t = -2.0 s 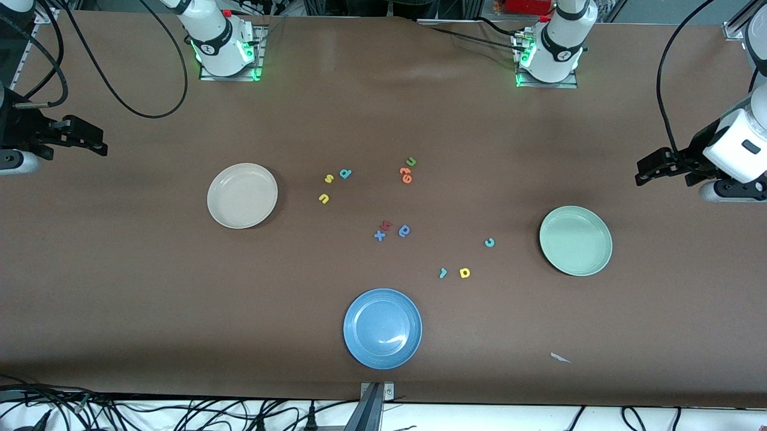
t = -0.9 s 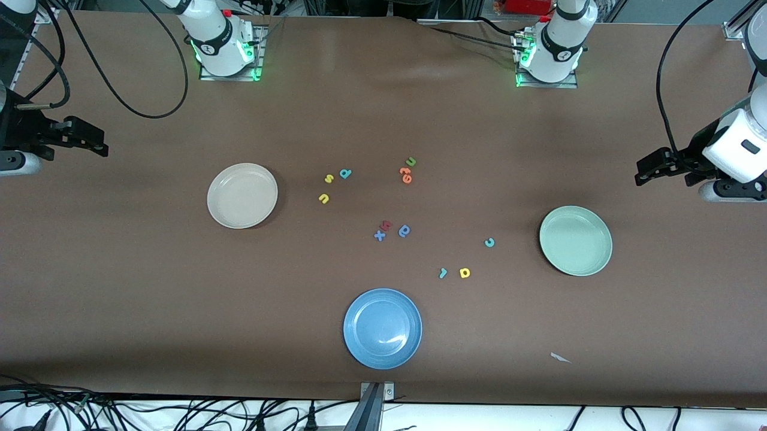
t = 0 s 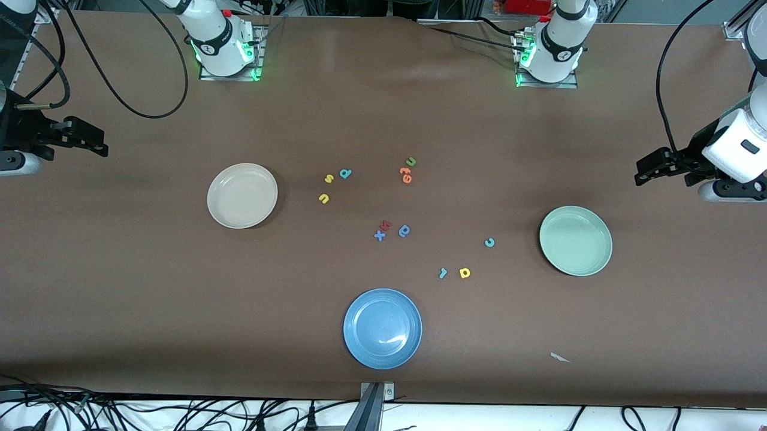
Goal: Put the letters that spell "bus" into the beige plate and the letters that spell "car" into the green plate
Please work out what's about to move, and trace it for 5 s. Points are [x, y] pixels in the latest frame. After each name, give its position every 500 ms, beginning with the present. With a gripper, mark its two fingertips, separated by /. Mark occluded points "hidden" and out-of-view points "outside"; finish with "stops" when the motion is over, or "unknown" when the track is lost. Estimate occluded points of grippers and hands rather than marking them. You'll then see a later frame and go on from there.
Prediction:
robot's left gripper: [638, 180]/[684, 181] [637, 180]/[683, 181] [637, 180]/[683, 181] [637, 180]/[683, 181] [637, 180]/[683, 181] [637, 180]/[683, 181] [636, 180]/[682, 181] [625, 190]/[669, 191] [571, 228]/[608, 231] [504, 245]/[538, 244] [478, 244]/[509, 244]

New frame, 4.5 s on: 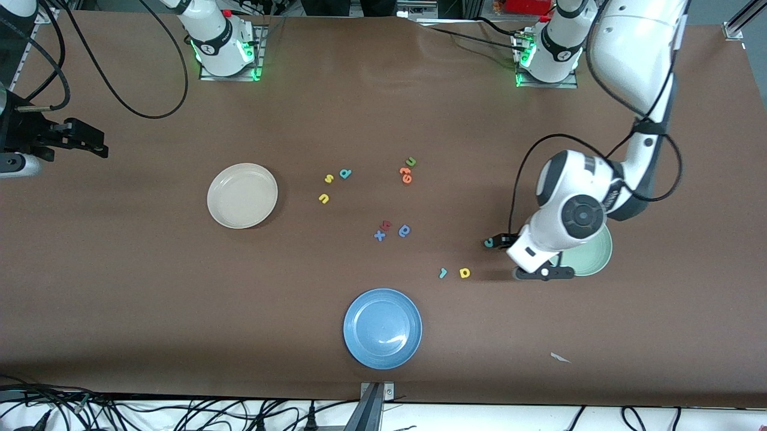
teal letter c: [489, 242] hidden hidden hidden hidden hidden hidden hidden hidden hidden [573, 254]
robot's left gripper: [501, 245]/[535, 245] [478, 243]/[509, 243] [476, 239]/[499, 239] [479, 240]/[498, 240] [479, 241]/[495, 241] [482, 242]/[492, 242] [486, 243]/[496, 244] [536, 249]/[546, 251] [571, 245]/[586, 252] [517, 252]/[549, 254] [468, 270]/[497, 259]
robot's right gripper: [55, 156]/[105, 153] [55, 156]/[104, 153] [54, 156]/[103, 154] [65, 164]/[113, 163] [93, 171]/[138, 167] [172, 201]/[213, 200] [240, 204]/[276, 204] [278, 203]/[311, 205] [294, 210]/[325, 214] [306, 209]/[336, 213] [312, 201]/[341, 204]

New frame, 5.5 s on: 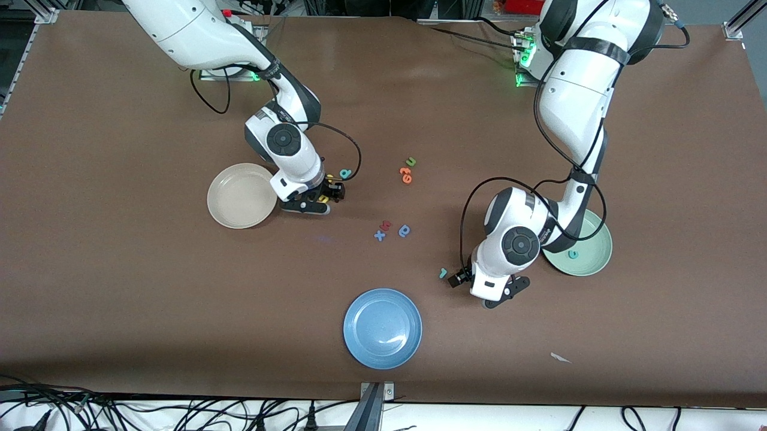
yellow letter u: [324, 199] [324, 199] hidden hidden hidden hidden [247, 214] stops
robot's left gripper: [455, 279]/[481, 264] [457, 278]/[476, 267] [460, 277]/[470, 270] [461, 276]/[468, 271] [480, 274]/[488, 271] [542, 266]/[552, 266] [569, 255]/[581, 259] [521, 256]/[554, 260] [452, 267]/[484, 262] [437, 272]/[467, 265] [433, 274]/[460, 267]
robot's right gripper: [313, 198]/[336, 200] [319, 199]/[332, 201] [320, 200]/[330, 201] [273, 205]/[283, 205] [233, 204]/[245, 204] [231, 200]/[259, 199] [268, 193]/[299, 194] [304, 179]/[334, 181] [309, 178]/[338, 180] stops

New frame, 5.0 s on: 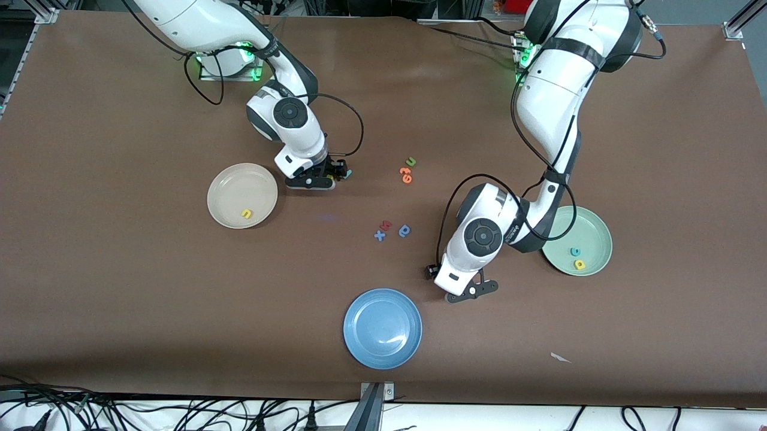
yellow letter s: [328, 178] hidden hidden hidden hidden hidden hidden hidden [268, 194] stops
robot's left gripper: [433, 274]/[460, 267] [438, 274]/[453, 269] [440, 274]/[451, 270] [440, 272]/[446, 270] [440, 272]/[446, 270] [483, 274]/[490, 273] [553, 259]/[560, 260] [579, 245]/[586, 246] [578, 241]/[589, 242] [589, 241]/[624, 243] [627, 235]/[670, 238]
robot's right gripper: [314, 178]/[338, 179] [319, 182]/[332, 182] [321, 182]/[330, 182] [275, 193]/[284, 192] [244, 196]/[254, 195] [245, 191]/[262, 190] [266, 188]/[287, 188] [316, 176]/[341, 178] [334, 173]/[360, 175] [335, 174]/[358, 177] [342, 176]/[351, 178]

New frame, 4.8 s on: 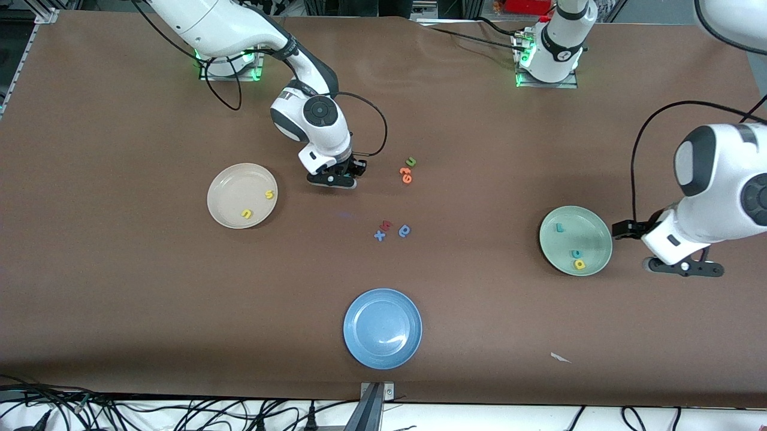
robot's left gripper: [618, 235]/[659, 238] [641, 235]/[686, 235] [661, 202]/[715, 201] [652, 197]/[701, 195] [668, 194]/[717, 191] [664, 180]/[712, 177] [656, 173]/[704, 170] stops
robot's right gripper: [339, 176]/[353, 177] [343, 177]/[351, 178] [317, 186]/[326, 186] [254, 192]/[263, 191] [232, 188]/[245, 186] [219, 189]/[253, 184] [186, 199]/[226, 197] [114, 181]/[158, 178] [74, 174]/[119, 171] [69, 170]/[115, 166] [71, 168]/[118, 164]

